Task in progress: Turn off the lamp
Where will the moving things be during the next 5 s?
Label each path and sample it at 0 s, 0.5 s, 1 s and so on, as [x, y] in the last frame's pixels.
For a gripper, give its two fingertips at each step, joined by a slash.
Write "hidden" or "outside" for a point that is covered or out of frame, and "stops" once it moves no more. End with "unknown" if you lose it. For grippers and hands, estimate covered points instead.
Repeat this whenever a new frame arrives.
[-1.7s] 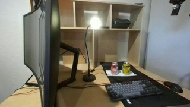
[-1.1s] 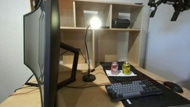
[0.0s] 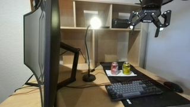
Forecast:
gripper: [155, 37]/[133, 34] [139, 42]/[121, 39] [124, 47]/[112, 42] [123, 52]/[110, 47] [117, 55]/[106, 51] [116, 58]/[105, 55] [110, 63]/[101, 59] [111, 65]/[102, 61] [104, 66]/[97, 62] [101, 64]/[95, 60] [101, 71]/[95, 67]

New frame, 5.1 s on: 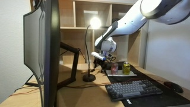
gripper: [101, 72]/[95, 68] [99, 72]/[94, 67] [97, 71]/[92, 67] [98, 72]/[93, 67] [98, 70]/[94, 66] [98, 71]/[93, 67] [98, 74]/[94, 70] [98, 73]/[93, 69] [98, 73]/[94, 69] [98, 75]/[94, 71] [98, 73]/[94, 69]

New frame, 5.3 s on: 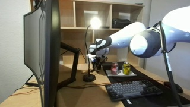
gripper: [97, 72]/[93, 68] [97, 72]/[93, 68] [97, 74]/[93, 70] [98, 75]/[94, 71] [99, 75]/[95, 72] [98, 69]/[93, 65] [97, 73]/[93, 70] [98, 73]/[93, 69] [97, 73]/[93, 68] [97, 73]/[93, 69] [100, 76]/[95, 73]

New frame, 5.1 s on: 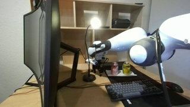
black inline lamp switch: [93, 70] [93, 70] [93, 70] [93, 70] [93, 70] [93, 70] [93, 70] [94, 70] [96, 71] stops
gripper: [100, 76]/[95, 73] [98, 71]/[93, 68] [98, 71]/[93, 67] [98, 73]/[93, 69] [97, 74]/[91, 71] [98, 72]/[92, 69] [99, 72]/[92, 69] [100, 73]/[94, 70] [103, 73]/[97, 71] stops

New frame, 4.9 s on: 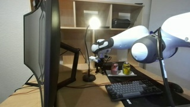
black inline lamp switch: [97, 72] [98, 72] [98, 73] [98, 73] [98, 73] [99, 73] [99, 73] [99, 73] [100, 73] [101, 73] [102, 73]
gripper: [102, 74]/[97, 71] [103, 74]/[98, 71] [104, 74]/[98, 72] [103, 76]/[97, 73] [102, 76]/[97, 73] [100, 75]/[98, 74] [100, 75]/[99, 74] [99, 75]/[98, 74] [101, 78]/[100, 77] [103, 79]/[102, 79] [109, 81]/[104, 82]

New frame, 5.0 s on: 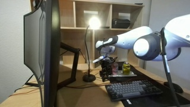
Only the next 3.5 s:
gripper: [109, 81]/[104, 82] [111, 78]/[104, 79] [108, 77]/[101, 77] [106, 76]/[99, 74] [104, 74]/[97, 72] [103, 73]/[98, 71] [101, 72]/[100, 72] [101, 72]/[100, 71]

